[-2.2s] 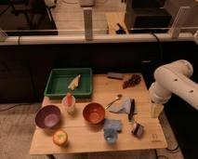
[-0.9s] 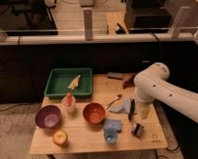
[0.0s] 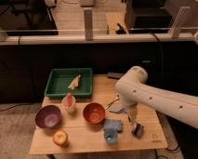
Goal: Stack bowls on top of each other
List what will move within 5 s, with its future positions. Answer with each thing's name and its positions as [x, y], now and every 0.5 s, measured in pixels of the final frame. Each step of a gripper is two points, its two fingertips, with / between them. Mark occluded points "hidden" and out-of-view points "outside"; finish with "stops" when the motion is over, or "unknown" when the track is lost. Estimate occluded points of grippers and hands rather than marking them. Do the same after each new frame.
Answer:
robot's right gripper: [131, 118]/[119, 98] [127, 117]/[114, 98] [125, 117]/[111, 98] [123, 116]/[108, 99] [122, 115]/[106, 99] [120, 114]/[104, 99] [119, 114]/[102, 99] [118, 113]/[100, 101] [117, 113]/[98, 102] [116, 112]/[96, 104] [114, 113]/[93, 106]

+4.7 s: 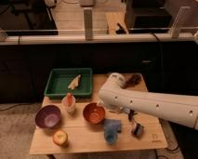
red bowl: [94, 114] [94, 114] [94, 114] [94, 114] [94, 114] [94, 114] [94, 114] [94, 114] [94, 114] [94, 114] [90, 116]
blue sponge: [113, 125] [113, 125] [113, 125] [113, 125] [113, 125] [113, 125] [113, 125] [113, 126] [113, 126] [111, 126] [108, 127]
robot's right gripper: [115, 112]/[95, 104] [113, 113]/[92, 107] [110, 114]/[89, 109] [109, 115]/[88, 111] [108, 118]/[86, 114] [106, 120]/[85, 117] [106, 122]/[85, 119] [106, 123]/[85, 120] [106, 123]/[86, 120] [103, 123]/[89, 120] [99, 122]/[93, 121]

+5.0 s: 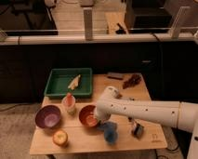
red bowl: [90, 116] [88, 117] [87, 116] [84, 114] [81, 112] [77, 110] [74, 109] [69, 108] [62, 108] [60, 108] [54, 109]
translucent white cup: [69, 105] [69, 105] [69, 105] [69, 105] [69, 105] [67, 105] [65, 105] [64, 104] [66, 105] [70, 107] [76, 113]
orange carrot: [69, 100] [69, 100] [69, 100] [69, 100] [69, 100] [68, 99] [67, 100] hidden hidden [77, 103] [90, 105]
robot's right gripper: [99, 122]/[93, 121] [98, 121]/[96, 121] [96, 119]/[94, 118] [94, 116]/[92, 116] [91, 114]/[89, 114] [88, 112]/[86, 112] [84, 109]/[82, 110] [79, 108]/[77, 108] [74, 107]/[72, 108] [71, 106]/[69, 107] [65, 107]/[63, 108]

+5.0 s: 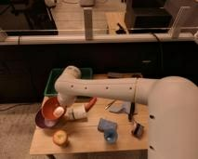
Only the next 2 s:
red bowl: [54, 109] [52, 111] [50, 112] [51, 116] [52, 117]
robot's right gripper: [65, 107]/[63, 108] [63, 109]/[57, 111] [67, 108]/[48, 114] [66, 107]/[45, 116] [63, 110]/[51, 114]

